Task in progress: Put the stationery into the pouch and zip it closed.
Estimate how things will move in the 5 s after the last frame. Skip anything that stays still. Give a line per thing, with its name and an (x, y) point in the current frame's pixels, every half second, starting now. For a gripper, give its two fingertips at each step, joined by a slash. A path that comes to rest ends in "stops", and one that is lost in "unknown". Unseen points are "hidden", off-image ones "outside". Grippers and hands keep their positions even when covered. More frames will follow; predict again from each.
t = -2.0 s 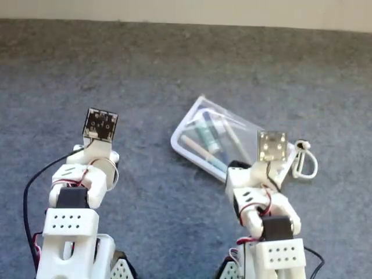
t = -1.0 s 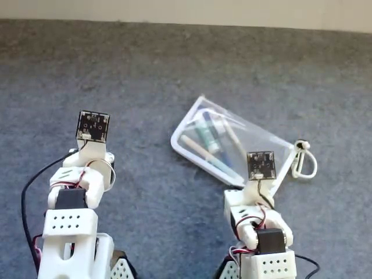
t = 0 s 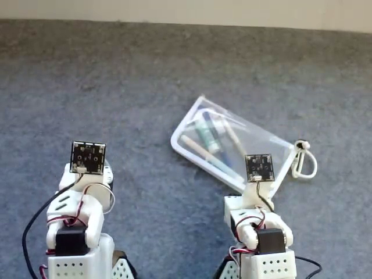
left gripper: (103, 173)/(94, 172) (107, 187)/(98, 185) (103, 189)/(95, 188) (103, 201)/(95, 200) (103, 212)/(95, 211) (103, 219)/(95, 217) stops

